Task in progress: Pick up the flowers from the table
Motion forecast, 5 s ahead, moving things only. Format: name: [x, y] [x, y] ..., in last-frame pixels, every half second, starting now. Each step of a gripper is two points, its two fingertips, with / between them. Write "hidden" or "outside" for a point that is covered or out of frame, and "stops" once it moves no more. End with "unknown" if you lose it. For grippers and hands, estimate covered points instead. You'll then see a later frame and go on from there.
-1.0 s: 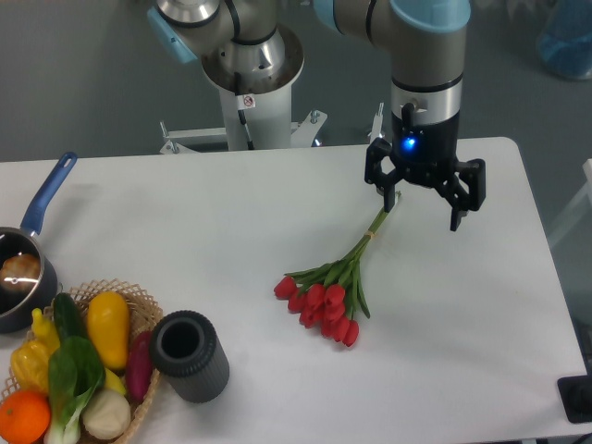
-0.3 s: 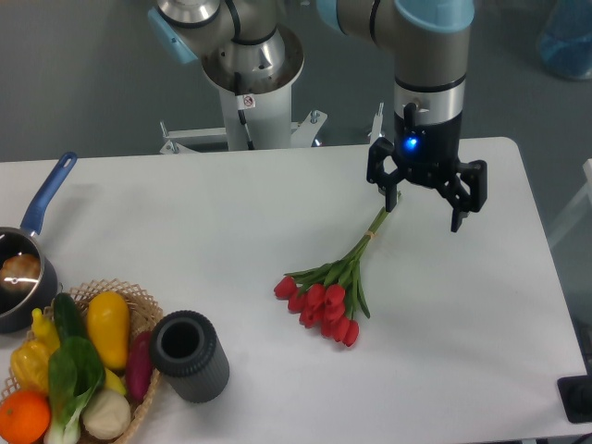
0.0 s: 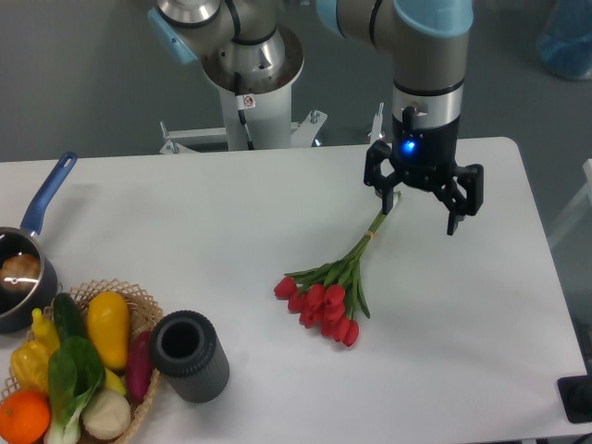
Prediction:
gripper: [448, 230]/[389, 212] [434, 238]/[378, 218] [413, 240]/[361, 219] [390, 250]/[343, 226] [377, 269]/[334, 244] [383, 275]/[341, 250] [373, 283]/[332, 258] [366, 284]/[326, 258] [365, 284]/[325, 258] [358, 281]/[331, 262] [351, 278]/[337, 268]

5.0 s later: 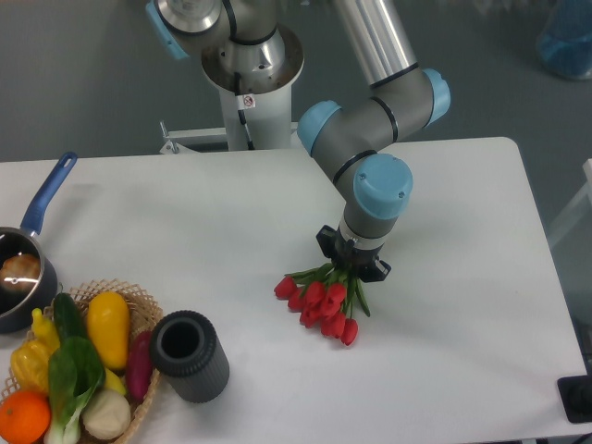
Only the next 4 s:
bunch of red tulips: [333, 288] [336, 288] [344, 291] [358, 293] [375, 293] [392, 293] [395, 286] stops
gripper: [351, 278]/[337, 268] [352, 277]/[338, 268] [363, 276]/[350, 268] [374, 289]/[359, 280] [401, 285]/[383, 277] [421, 272]/[401, 265] [422, 267]/[402, 260] stops

